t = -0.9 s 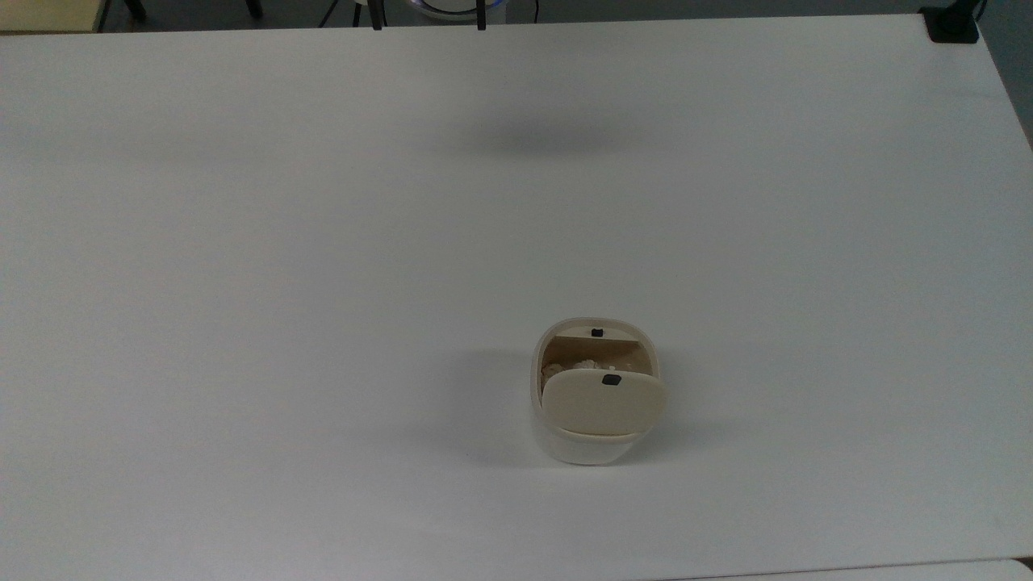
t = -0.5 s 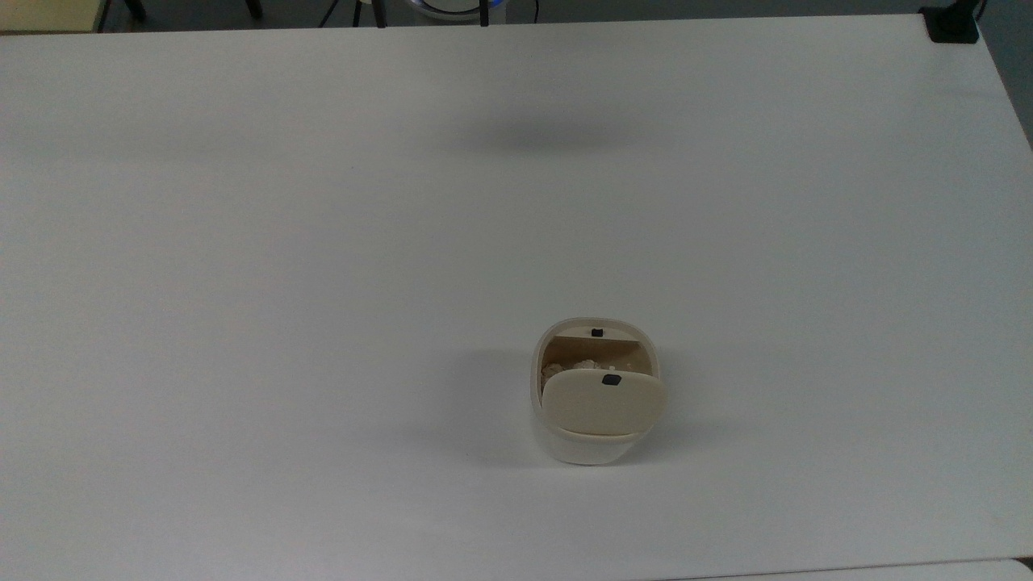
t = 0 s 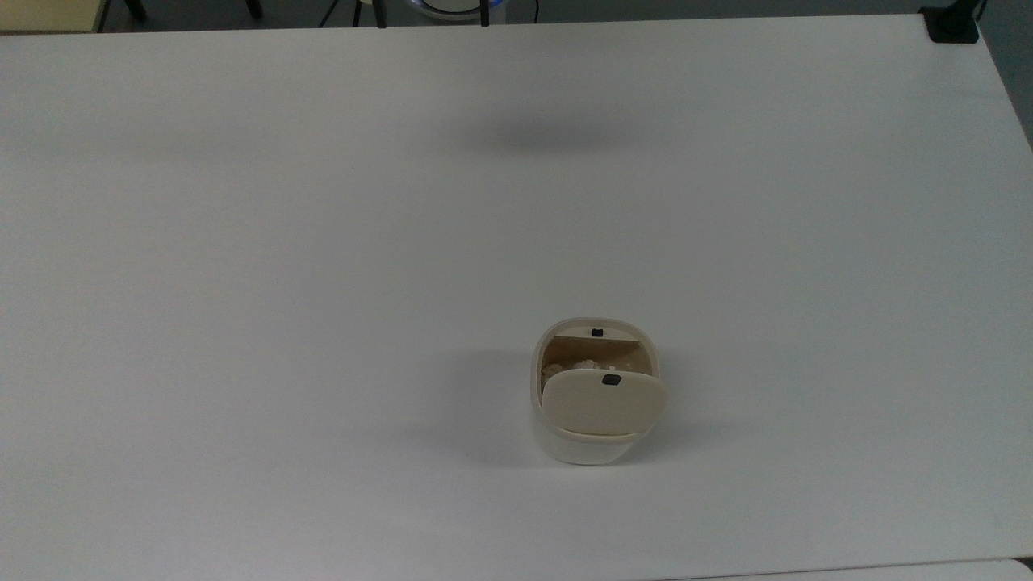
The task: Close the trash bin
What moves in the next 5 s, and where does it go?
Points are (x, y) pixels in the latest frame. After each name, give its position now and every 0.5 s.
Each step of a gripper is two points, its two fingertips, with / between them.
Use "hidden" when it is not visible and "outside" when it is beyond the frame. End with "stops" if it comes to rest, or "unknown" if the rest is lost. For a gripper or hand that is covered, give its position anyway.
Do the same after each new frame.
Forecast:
gripper: (388, 26)/(480, 26) (388, 26)/(480, 26) (388, 28)/(480, 27) (390, 49)/(480, 42) (434, 145)/(499, 140) (543, 234)/(544, 234) (576, 332)/(576, 332) (598, 382)/(599, 382) (609, 394)/(610, 395) (610, 391)/(611, 391) (600, 363)/(601, 363)

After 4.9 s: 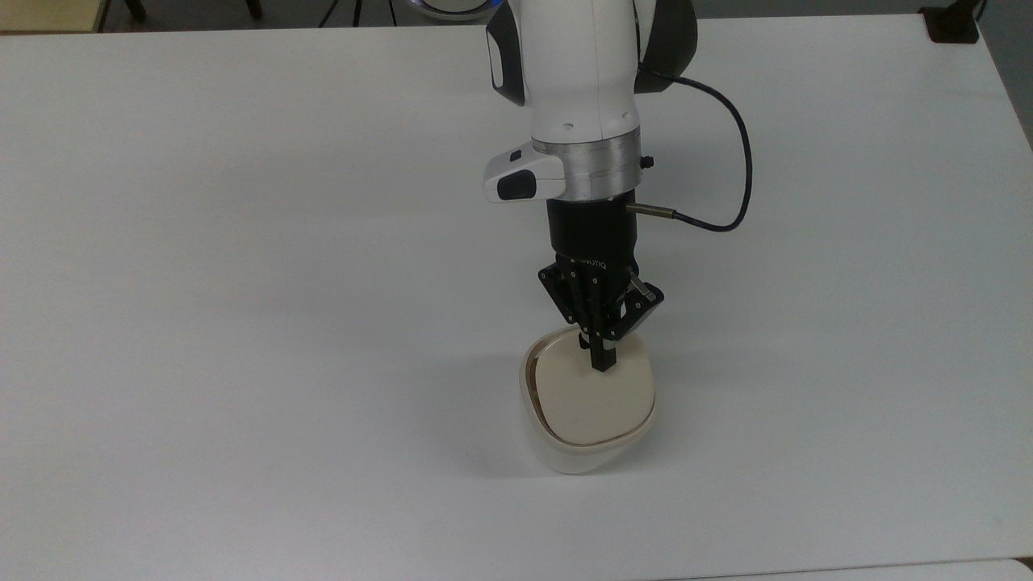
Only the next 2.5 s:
gripper: (604, 367)/(604, 368) (575, 358)/(575, 358) (570, 354)/(570, 355) (556, 314)/(572, 321) (486, 138)/(562, 170) outside

